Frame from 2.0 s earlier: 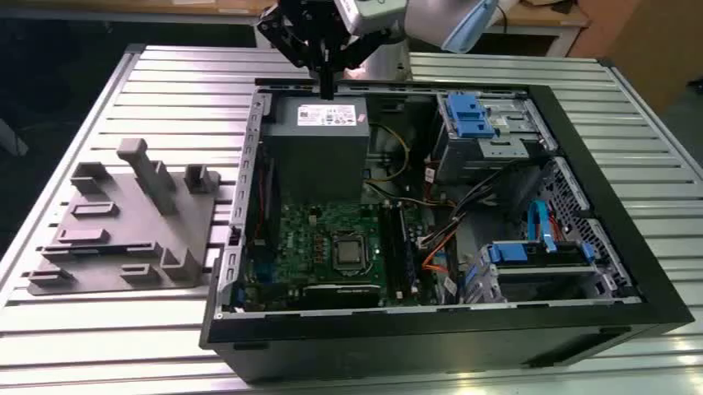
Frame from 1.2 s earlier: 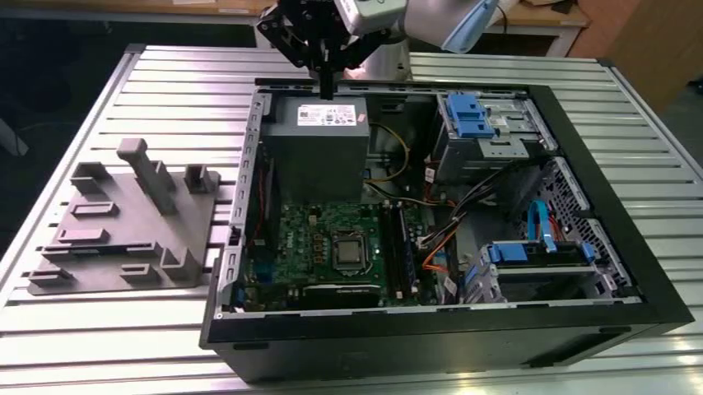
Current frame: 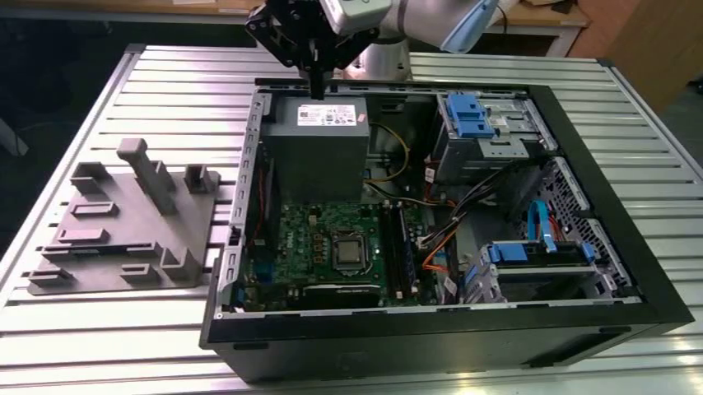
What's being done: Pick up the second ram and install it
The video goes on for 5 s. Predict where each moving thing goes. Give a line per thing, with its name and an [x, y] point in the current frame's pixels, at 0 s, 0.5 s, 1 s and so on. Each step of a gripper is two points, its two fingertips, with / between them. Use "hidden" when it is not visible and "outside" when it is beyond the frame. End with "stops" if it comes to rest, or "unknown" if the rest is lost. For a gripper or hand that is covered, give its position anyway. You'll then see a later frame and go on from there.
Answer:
gripper: [319, 96]/[319, 95] [308, 95]/[307, 95] [296, 95]/[296, 95] [285, 95]/[284, 95] [273, 95]/[272, 95] [261, 95]/[260, 95] [248, 95]/[248, 95] [237, 95]/[237, 95] [224, 95]/[223, 95] [210, 95]/[210, 95] [197, 95]/[197, 95]

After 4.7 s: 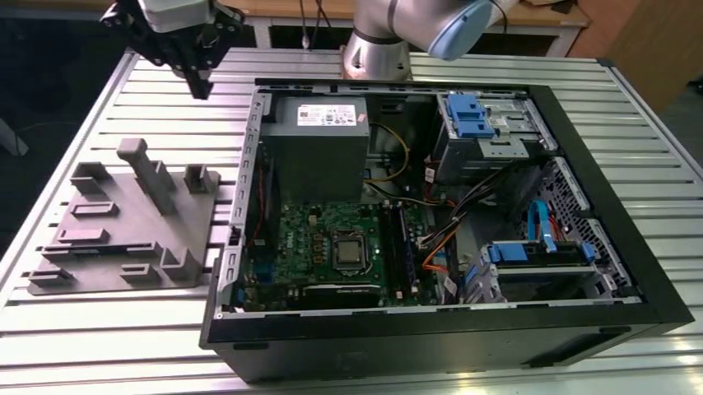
gripper: [205, 95]/[205, 95] [192, 95]/[192, 95] [179, 95]/[178, 95] [165, 95]/[164, 95] [150, 95]/[149, 95] [135, 95]/[134, 95] [120, 95]/[120, 95] [108, 96]/[107, 95] [96, 96]/[95, 96] [87, 96]/[86, 96] [82, 97]/[82, 97]

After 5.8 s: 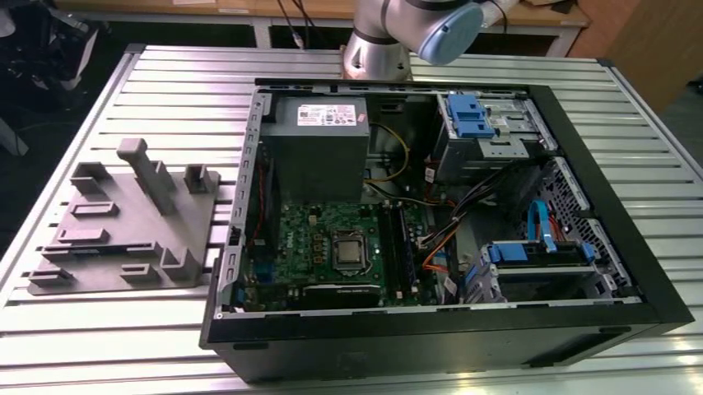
gripper: [79, 105]/[79, 105] [77, 111]/[76, 111] [76, 117]/[76, 117] [76, 124]/[75, 124] [75, 131]/[75, 130] [75, 138]/[75, 138] [75, 147]/[75, 147] [77, 156]/[76, 156] [78, 165]/[78, 165] [79, 174]/[79, 173] [80, 182]/[79, 182]

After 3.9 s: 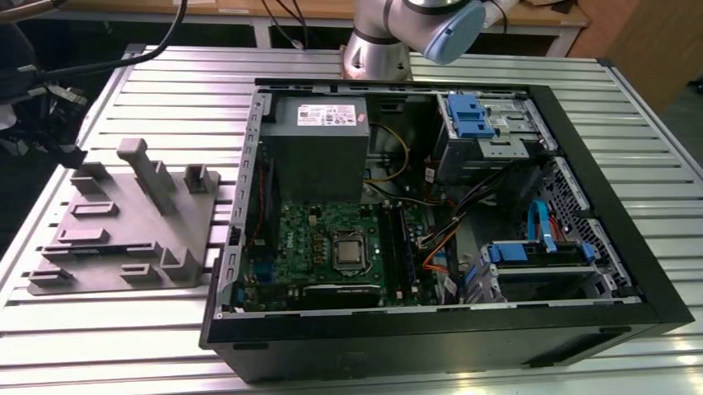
gripper: [78, 163]/[77, 163] [79, 172]/[79, 172] [80, 180]/[79, 180] [80, 188]/[79, 188] [80, 195]/[80, 195] stops

